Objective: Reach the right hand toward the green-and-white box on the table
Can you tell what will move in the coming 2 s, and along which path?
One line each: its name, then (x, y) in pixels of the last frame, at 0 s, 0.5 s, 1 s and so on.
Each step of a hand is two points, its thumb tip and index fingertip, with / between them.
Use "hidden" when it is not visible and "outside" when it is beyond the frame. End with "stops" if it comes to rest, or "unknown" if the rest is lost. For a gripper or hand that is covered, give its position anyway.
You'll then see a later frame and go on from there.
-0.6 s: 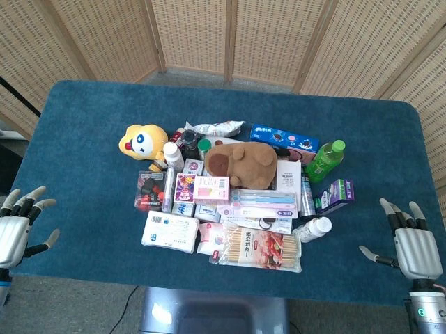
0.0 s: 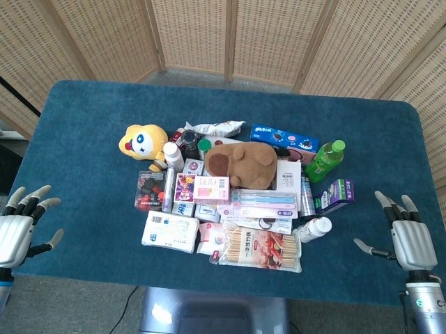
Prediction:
purple, green and white box: (334, 197) (334, 197) (334, 197) (336, 197) (346, 190)
left robot hand: (61, 230)/(60, 200) (60, 232)/(59, 202) (56, 235)/(53, 204) (44, 238)/(39, 207) (47, 237)/(43, 207)
right robot hand: (355, 240)/(376, 193) (349, 222)/(368, 176) (335, 212)/(350, 168) (330, 207)/(342, 176) (339, 198)/(353, 172)

